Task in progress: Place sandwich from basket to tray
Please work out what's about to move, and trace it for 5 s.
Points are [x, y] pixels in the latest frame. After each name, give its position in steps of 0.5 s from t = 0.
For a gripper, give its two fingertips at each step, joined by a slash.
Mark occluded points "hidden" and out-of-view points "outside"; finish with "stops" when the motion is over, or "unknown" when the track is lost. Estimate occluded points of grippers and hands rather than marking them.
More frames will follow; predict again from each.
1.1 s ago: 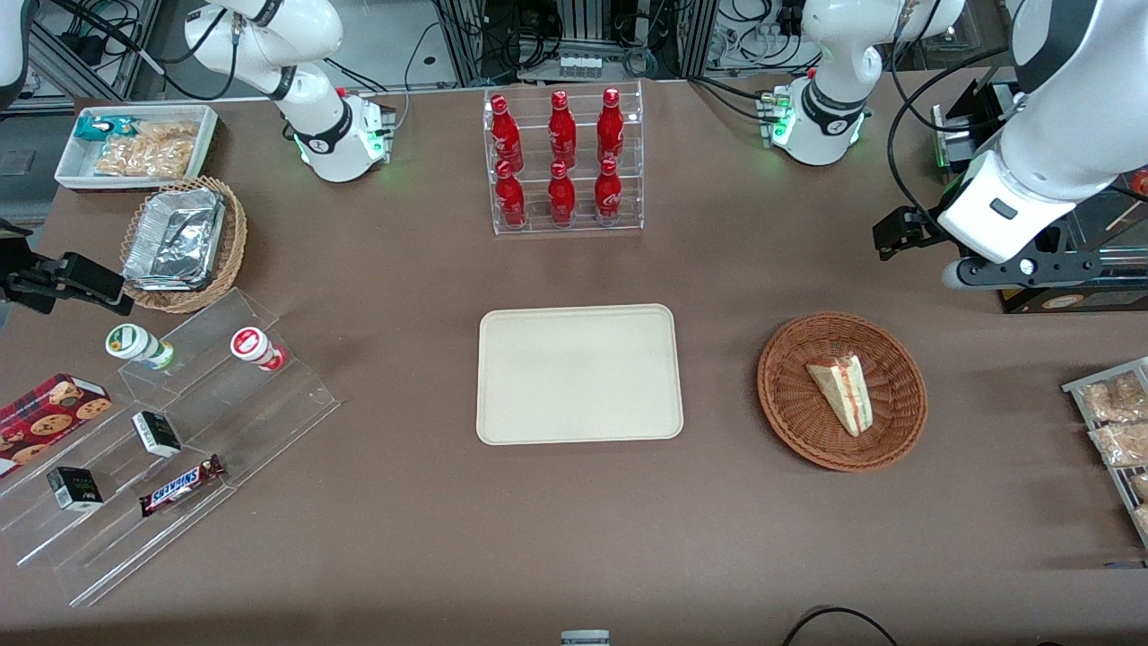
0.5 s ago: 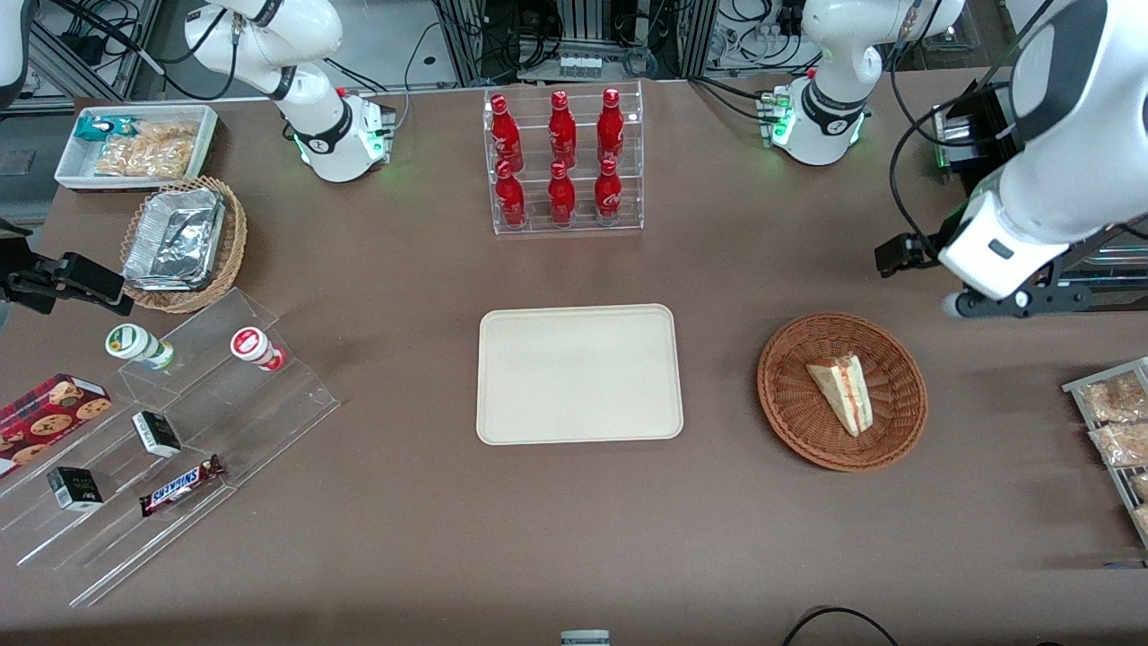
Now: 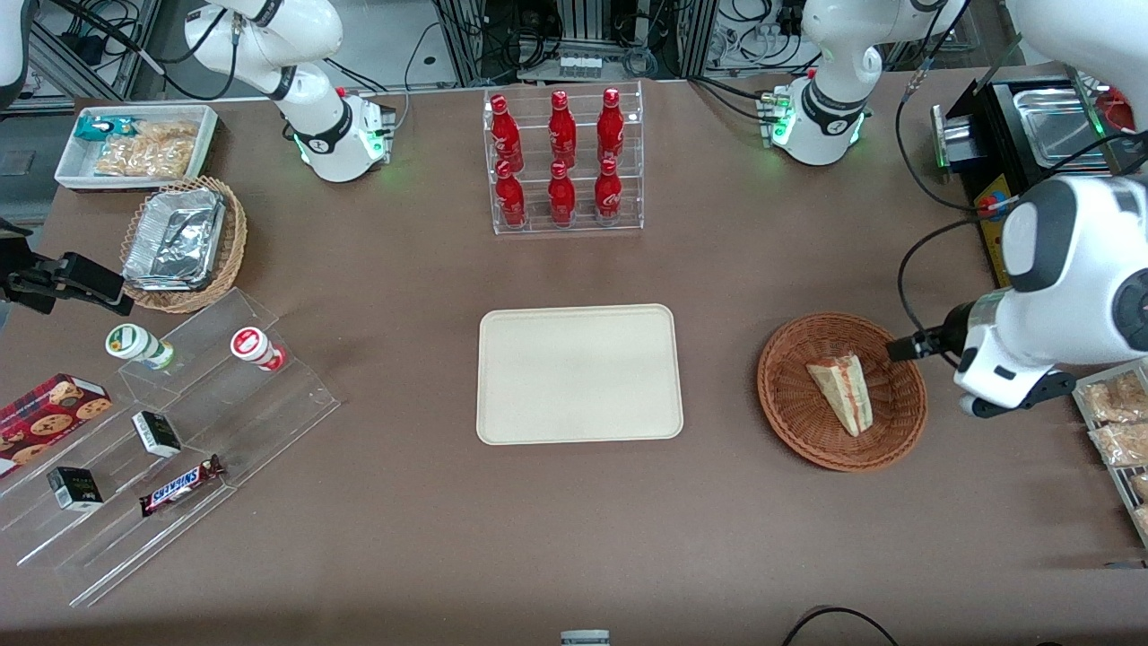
wedge sandwich: [843, 391] [843, 391] [843, 391] [831, 392] [801, 395] [770, 397] [701, 391] [603, 379] [581, 386] [583, 398] [583, 398]
gripper: [892, 348]/[947, 330] [858, 389]/[899, 360] [845, 400]/[884, 371] [826, 403]/[864, 375] [823, 395]/[845, 379] [825, 397]/[835, 391] [689, 378]/[699, 376] [588, 362]/[597, 360] [576, 371]/[587, 369] [565, 395]/[608, 382] [586, 401]/[634, 385]

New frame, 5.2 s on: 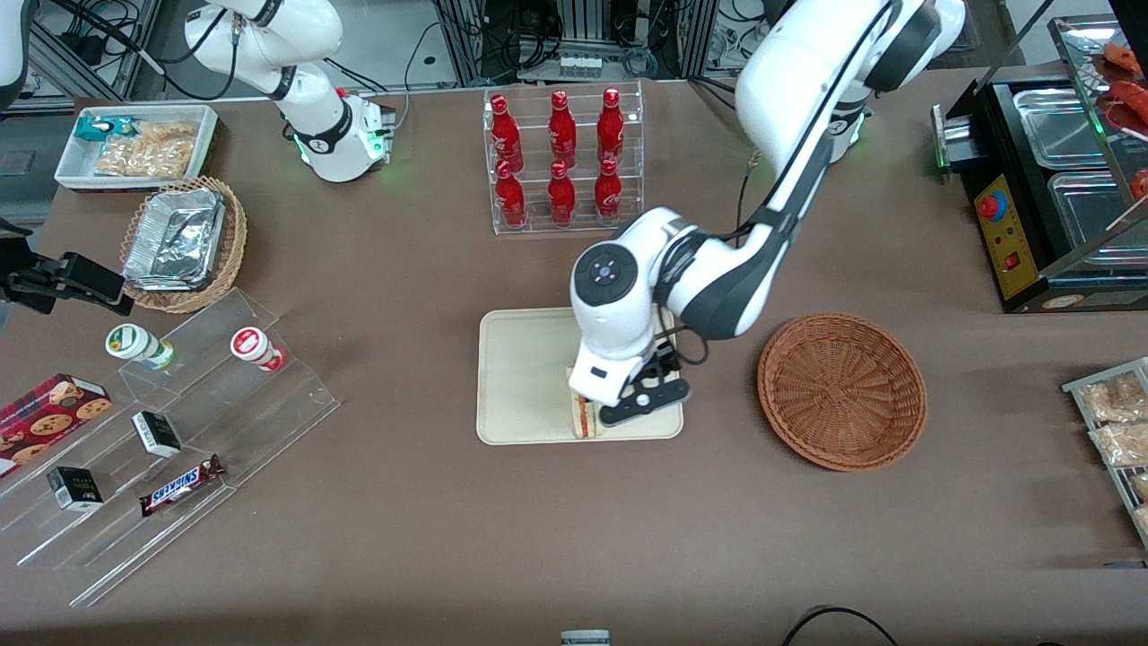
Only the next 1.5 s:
gripper: [609, 400]/[660, 381] [754, 372]/[816, 357] [896, 333]/[966, 324] [894, 276]/[966, 269]

